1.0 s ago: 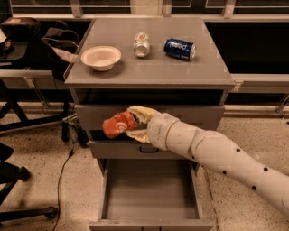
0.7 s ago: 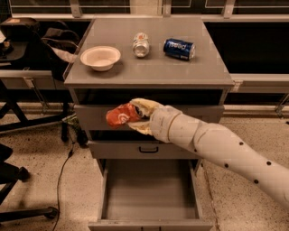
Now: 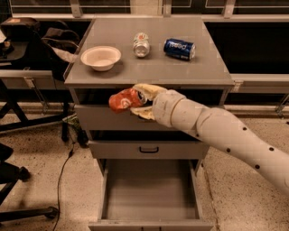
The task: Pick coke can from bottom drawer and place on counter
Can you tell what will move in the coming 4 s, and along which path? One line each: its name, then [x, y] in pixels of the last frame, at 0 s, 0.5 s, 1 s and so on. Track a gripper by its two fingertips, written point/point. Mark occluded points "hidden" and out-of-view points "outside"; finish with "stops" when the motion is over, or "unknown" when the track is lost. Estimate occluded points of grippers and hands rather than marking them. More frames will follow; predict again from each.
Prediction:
red coke can: [127, 100] [129, 85] [129, 77] [134, 68] [134, 64] [140, 53] [144, 50] [145, 48] [147, 44]
robot gripper: [133, 87]/[131, 110] [135, 71]/[133, 95] [136, 63]/[133, 88] [140, 54]/[136, 78] [139, 49]/[135, 73] [145, 38]/[140, 62] [150, 35]/[144, 59] [150, 33]/[144, 57] [150, 29]/[144, 53]

